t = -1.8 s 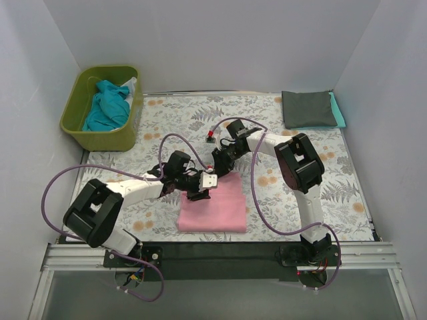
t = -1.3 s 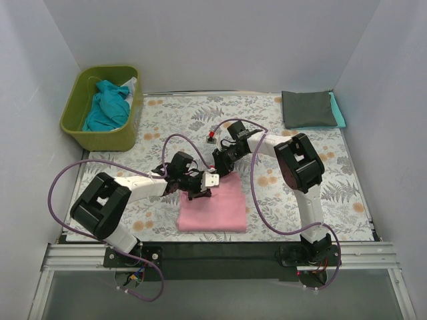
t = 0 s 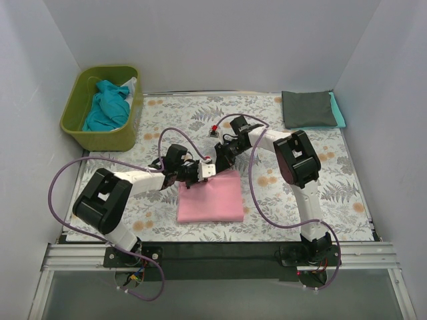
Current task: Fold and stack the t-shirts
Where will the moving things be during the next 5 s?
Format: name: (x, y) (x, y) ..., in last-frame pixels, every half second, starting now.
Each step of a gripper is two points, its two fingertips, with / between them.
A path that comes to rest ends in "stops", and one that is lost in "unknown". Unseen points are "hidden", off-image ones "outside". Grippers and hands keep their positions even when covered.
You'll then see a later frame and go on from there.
pink folded t-shirt: (211, 197) (209, 194) (207, 191) (212, 188) (212, 188) (212, 188) (212, 188) (214, 186) (215, 183) (220, 178) (220, 178)
robot's left gripper: (207, 179)/(208, 181) (205, 170)/(206, 172) (206, 167)/(206, 169) (207, 166)/(208, 168) (208, 166)/(208, 168) (210, 165)/(211, 166) (211, 165)/(211, 166) (211, 162)/(211, 164) (211, 161)/(212, 167) (191, 134)/(195, 140) (198, 151)/(201, 151)
robot's right gripper: (213, 174)/(214, 173) (213, 177)/(213, 176) (213, 176)/(214, 175) (223, 166)/(225, 164) (234, 164)/(237, 162) (235, 167)/(238, 164) (237, 169)/(238, 168) (241, 168)/(241, 168) (243, 173)/(243, 173) (243, 160)/(244, 158) (239, 154)/(242, 151)

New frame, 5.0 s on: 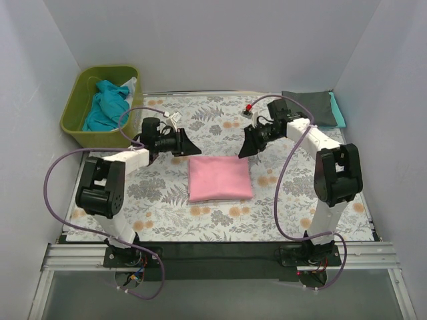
robot's left gripper: (199, 152)/(201, 151) (193, 154)/(196, 153) (207, 169)/(209, 168) (207, 195)/(210, 193) (196, 183)/(198, 181) (199, 165)/(201, 163) (192, 151)/(196, 150) (240, 177)/(243, 186) (244, 185)/(244, 189) (244, 187)/(245, 193) (243, 182)/(244, 184)
robot's right gripper: (238, 157)/(240, 155) (231, 182)/(233, 181) (227, 179)/(228, 178) (221, 197)/(224, 197) (232, 191)/(234, 190) (228, 165)/(230, 165) (233, 151)/(239, 150) (266, 157)/(279, 158) (264, 165)/(276, 171) (259, 163)/(268, 171) (257, 161)/(265, 170)

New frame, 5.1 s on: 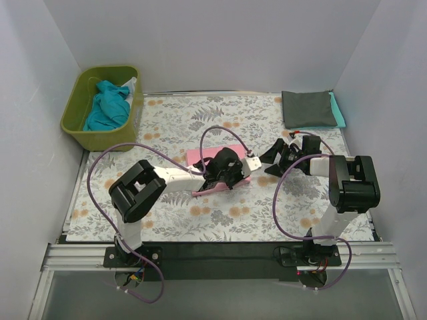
pink folded t-shirt: (218, 169) (219, 168) (220, 167) (220, 167) (228, 159) (247, 139) (263, 121) (276, 106) (287, 97) (292, 95) (298, 92)
robot's left gripper: (243, 178)/(244, 180) (246, 171)/(247, 173) (248, 169)/(249, 171) (248, 170)/(249, 171) (240, 164)/(244, 169) (215, 150)/(226, 160) (207, 158)/(219, 167) (203, 158)/(221, 171) (203, 159)/(220, 172) stops
robot's right gripper: (257, 160)/(265, 169) (246, 158)/(253, 169) (234, 155)/(240, 166) (232, 151)/(236, 159) (238, 150)/(239, 150) (258, 116)/(259, 116) (273, 97)/(274, 96) (285, 89)/(287, 88) (292, 81)/(293, 80) (301, 79)/(303, 79) (306, 74)/(308, 74)

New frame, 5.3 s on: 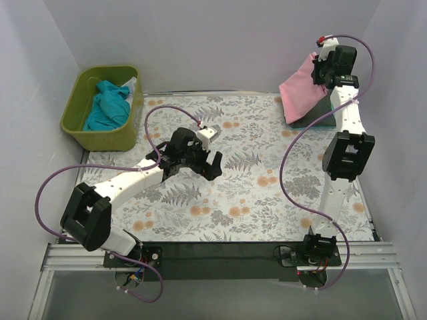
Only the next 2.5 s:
pink folded t-shirt: (302, 91) (303, 96) (304, 100) (306, 105) stops
robot's left gripper: (205, 160)/(222, 173) (206, 160)/(223, 172) (206, 161)/(223, 173) (208, 161)/(225, 173) (209, 160)/(225, 172) (205, 154)/(223, 164)
robot's right gripper: (313, 74)/(315, 74) (315, 84)/(316, 83) (320, 86)/(321, 86) (321, 93)/(322, 93) (319, 96)/(328, 92) (318, 82)/(341, 74)

